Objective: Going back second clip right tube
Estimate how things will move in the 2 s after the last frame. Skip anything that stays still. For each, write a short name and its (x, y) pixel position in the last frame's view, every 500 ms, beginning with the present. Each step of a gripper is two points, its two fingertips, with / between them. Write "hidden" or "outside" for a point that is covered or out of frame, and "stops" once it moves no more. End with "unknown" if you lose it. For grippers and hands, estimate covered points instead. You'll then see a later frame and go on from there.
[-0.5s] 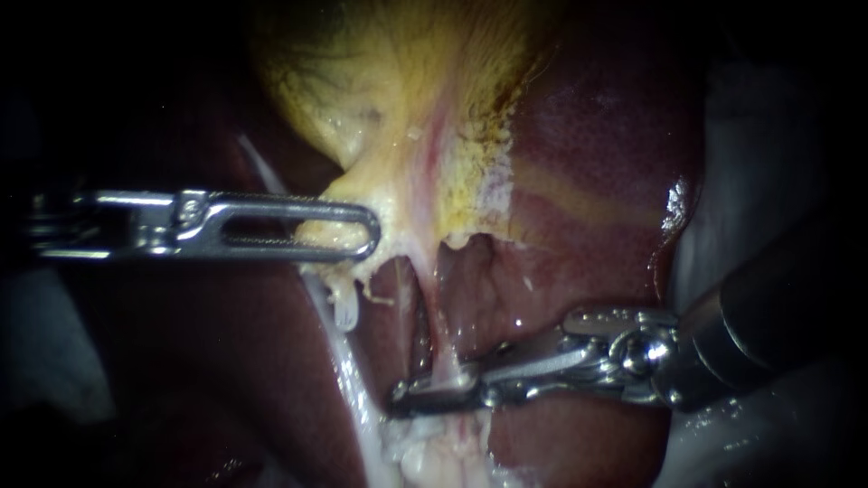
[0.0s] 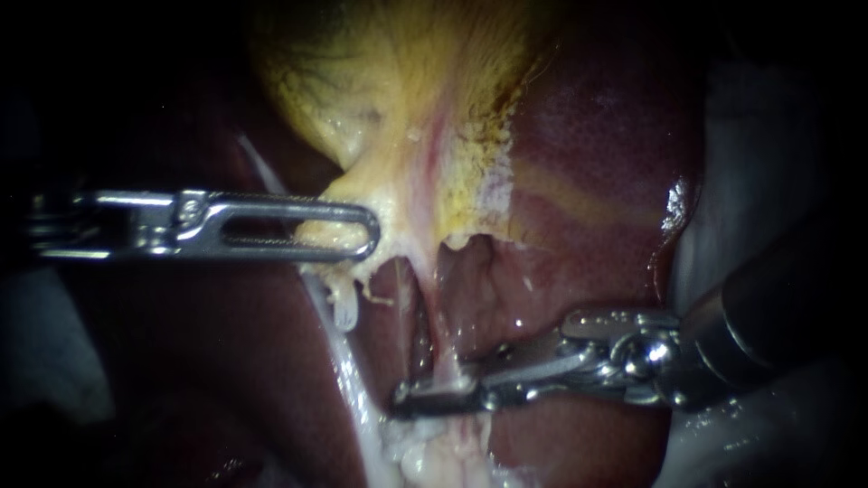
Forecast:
left gripper: (378, 232)/(376, 226) (378, 232)/(376, 226) (376, 230)/(373, 225) (376, 232)/(373, 226) (406, 241)/(403, 236)
right gripper: (400, 389)/(395, 409) (411, 352)/(399, 420) (458, 327)/(448, 408) (522, 243)/(521, 333) (530, 214)/(529, 306)

